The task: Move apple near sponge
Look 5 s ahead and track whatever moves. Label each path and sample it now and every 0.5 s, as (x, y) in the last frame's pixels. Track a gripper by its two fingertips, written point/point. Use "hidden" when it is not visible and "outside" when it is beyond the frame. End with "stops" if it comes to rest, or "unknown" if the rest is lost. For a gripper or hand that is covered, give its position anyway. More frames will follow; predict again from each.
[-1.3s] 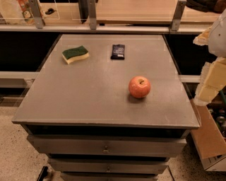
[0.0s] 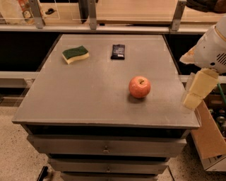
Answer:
red apple: (139, 87) (139, 87) (139, 87) (139, 87) (139, 87) (139, 87) (139, 87) (139, 85) (138, 80) (127, 71) (113, 60)
robot gripper: (185, 110)/(181, 60) (171, 113)/(176, 66) (157, 117)/(168, 71) (148, 110)/(162, 69) (139, 103)/(155, 66) (135, 102)/(149, 66) (131, 100)/(142, 70) (132, 94)/(138, 72) (132, 88)/(135, 70) (121, 78)/(124, 60) (106, 68)/(109, 48)

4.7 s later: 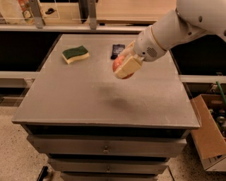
red apple: (124, 68) (109, 58) (99, 51) (92, 46) (91, 49) (88, 57) (86, 60) (83, 62) (81, 62) stops
robot gripper: (117, 75)/(120, 56) (102, 65)/(105, 46) (91, 58)/(95, 39) (82, 52)/(88, 35) (81, 56)/(87, 39) (78, 62)/(84, 47) (75, 65)/(83, 51) (73, 66)/(81, 53) (71, 66)/(78, 53) stops

